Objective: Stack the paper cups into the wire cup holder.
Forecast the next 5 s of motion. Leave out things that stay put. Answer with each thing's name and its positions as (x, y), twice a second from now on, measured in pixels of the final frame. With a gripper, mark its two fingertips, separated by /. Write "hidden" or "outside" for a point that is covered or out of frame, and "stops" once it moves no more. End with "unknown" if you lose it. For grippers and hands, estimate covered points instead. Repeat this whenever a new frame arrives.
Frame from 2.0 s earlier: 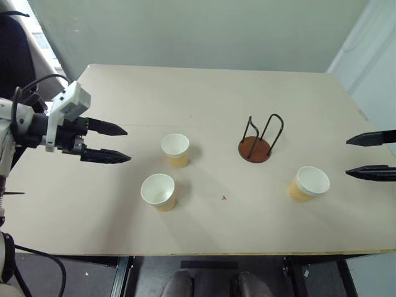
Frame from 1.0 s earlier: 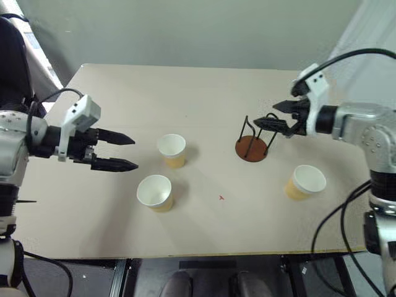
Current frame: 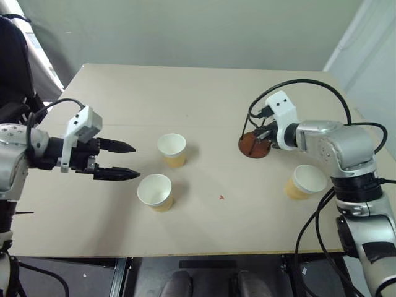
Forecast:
wire cup holder with wooden base: (257, 137) (231, 189) (223, 194) stops
yellow paper cup: (306, 182) (304, 181) (304, 181) (304, 181) (306, 183) (307, 184) (304, 182) (305, 181) (268, 135) (243, 152) (239, 169)
left gripper: (136, 150)/(140, 174) (135, 145)/(139, 169) (138, 145)/(142, 170) (147, 157)/(142, 187) (153, 157)/(148, 188) (160, 155)/(155, 185) (163, 156)/(157, 187) (161, 159)/(155, 189) (162, 159)/(157, 189) (161, 163)/(156, 194) (160, 166)/(155, 197)
right gripper: (255, 131)/(256, 137) (241, 187)/(241, 192) (236, 194)/(237, 201) (237, 191)/(239, 198) (260, 174)/(265, 193) (303, 162)/(307, 186) (311, 175)/(312, 194) (309, 181)/(305, 192) (283, 137)/(275, 152) (255, 154)/(249, 168) (245, 170)/(245, 183)

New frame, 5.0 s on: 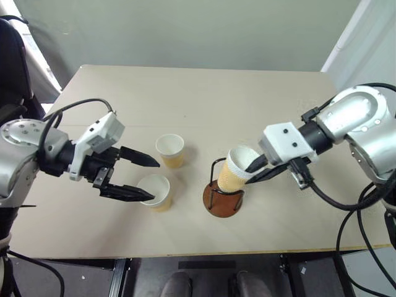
wire cup holder with wooden base: (223, 191) (227, 191) (224, 189) (224, 189) (226, 190) (228, 191) (233, 191) stops
yellow paper cup: (239, 169) (228, 187) (224, 185) (226, 186) (228, 186) (230, 187) (235, 187) (236, 188) stops
yellow paper cup: (155, 192) (158, 192) (155, 192) (153, 192) (178, 173) (211, 148) (228, 157) (233, 168) (231, 166) (235, 173) (238, 179)
yellow paper cup: (171, 151) (175, 151) (172, 151) (172, 151) (174, 151) (176, 150) (182, 148) (184, 148) (184, 148) (186, 148) (188, 148)
left gripper: (160, 166)/(155, 197) (140, 151)/(141, 178) (144, 166)/(144, 192) (152, 173)/(155, 194) (183, 152)/(185, 168) (223, 126)/(222, 138) (244, 138)/(241, 147) (250, 151)/(247, 161) (247, 150)/(244, 160) (225, 136)/(223, 150) (196, 117)/(195, 136)
right gripper: (245, 170)/(245, 183) (272, 145)/(280, 182) (293, 156)/(301, 197) (291, 157)/(296, 199) (293, 158)/(299, 201) (295, 159)/(301, 202) (299, 163)/(304, 207) (300, 166)/(303, 211) (299, 165)/(302, 210) (297, 165)/(300, 210) (295, 164)/(298, 209)

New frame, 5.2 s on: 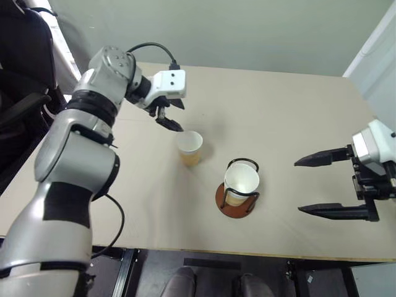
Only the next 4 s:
wire cup holder with wooden base: (236, 191) (236, 191) (236, 191) (236, 191) (236, 191) (235, 191) (235, 191) (230, 191) (228, 191)
yellow paper cup: (239, 187) (239, 187) (239, 187) (239, 187) (238, 187) (236, 187) (236, 187) (231, 187) (229, 187)
yellow paper cup: (240, 182) (240, 182) (240, 182) (240, 182) (239, 182) (237, 183) (237, 183) (233, 182) (230, 181)
yellow paper cup: (189, 148) (188, 148) (187, 148) (205, 134) (241, 116) (241, 156) (234, 166) (232, 173) (231, 177)
left gripper: (184, 109)/(184, 131) (188, 121)/(187, 136) (189, 131)/(188, 140) (209, 113)/(209, 120) (249, 90)/(248, 99) (254, 133)/(253, 141) (249, 147)/(246, 153) (201, 132)/(196, 152) (173, 123)/(166, 151)
right gripper: (294, 164)/(298, 209) (309, 162)/(311, 206) (330, 159)/(328, 201) (328, 156)/(327, 200) (329, 154)/(328, 199) (330, 159)/(327, 204) (329, 161)/(325, 207) (332, 160)/(329, 201) (334, 158)/(332, 197)

